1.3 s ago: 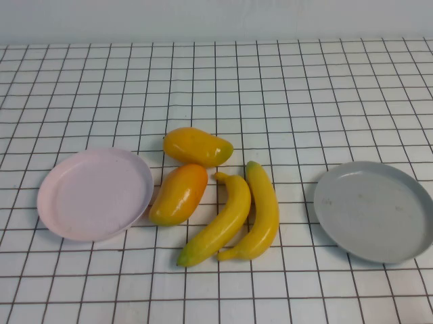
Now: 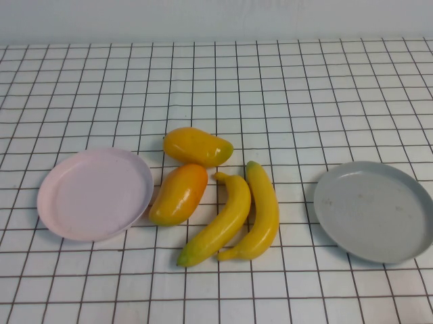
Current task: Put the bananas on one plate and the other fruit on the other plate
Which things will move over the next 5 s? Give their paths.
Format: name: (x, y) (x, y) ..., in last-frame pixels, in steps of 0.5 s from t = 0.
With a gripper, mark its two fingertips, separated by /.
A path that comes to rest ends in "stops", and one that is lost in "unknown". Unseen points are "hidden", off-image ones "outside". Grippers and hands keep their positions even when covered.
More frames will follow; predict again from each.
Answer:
orange-red mango: (179, 194) (179, 194) (179, 194) (179, 194) (179, 194) (179, 194) (179, 194) (172, 177) (105, 163) (59, 169) (67, 180)
robot's left gripper: outside outside outside outside (8, 173)/(8, 173) (102, 157)/(144, 183) (162, 171)/(197, 190) (168, 181)/(197, 197) (95, 134)/(130, 146) (50, 166)/(87, 170) (58, 158)/(97, 171)

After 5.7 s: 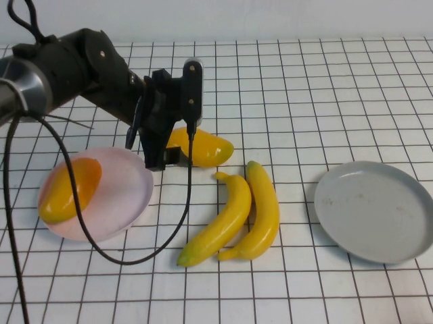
yellow mango: (197, 146) (195, 144) (193, 141) (156, 143) (103, 169) (104, 203) (112, 205) (118, 207) stops
robot's left gripper: (189, 121)/(187, 161) (206, 125)/(203, 163) (203, 135)/(207, 166) (171, 106)/(185, 125) (96, 176)/(120, 188) (97, 180)/(129, 192) (105, 111)/(142, 128) (16, 121)/(19, 122) outside outside outside

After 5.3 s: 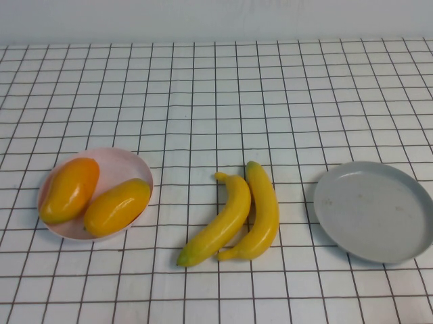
yellow banana: (223, 221) (223, 221) (223, 221) (223, 221) (223, 221) (223, 221) (223, 221) (223, 221) (223, 221) (223, 221) (208, 228)
robot's right gripper: outside outside outside outside outside outside (432, 192)/(432, 192) (330, 177)/(330, 177) (315, 201)/(315, 201) (250, 224)/(284, 215) (256, 227)/(277, 223)

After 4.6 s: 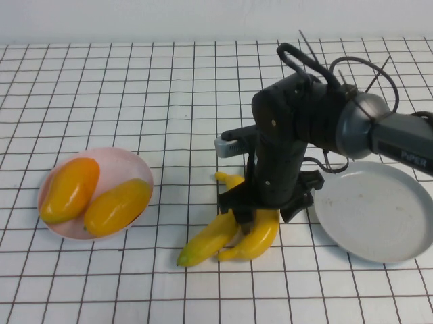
yellow banana: (262, 215) (277, 208) (366, 180) (418, 180) (410, 195) (405, 203) stops
yellow banana: (223, 221) (208, 228) (208, 228) (208, 228) (208, 228) (208, 229) (207, 219) (260, 209) (350, 217) (368, 213) (375, 212)
robot's right gripper: (247, 228)/(282, 219) (257, 215)/(279, 210) (379, 201)/(403, 194) (411, 200)/outside (320, 190)/(345, 183) (210, 199)/(236, 192) (199, 212)/(222, 206) (222, 158)/(243, 149) (361, 192)/(382, 186) (368, 190)/(394, 184) (355, 133)/(357, 132)

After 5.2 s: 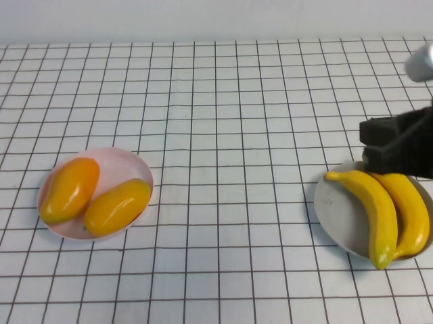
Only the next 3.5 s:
robot's right gripper: (365, 130)/(365, 130) outside outside outside outside outside outside outside

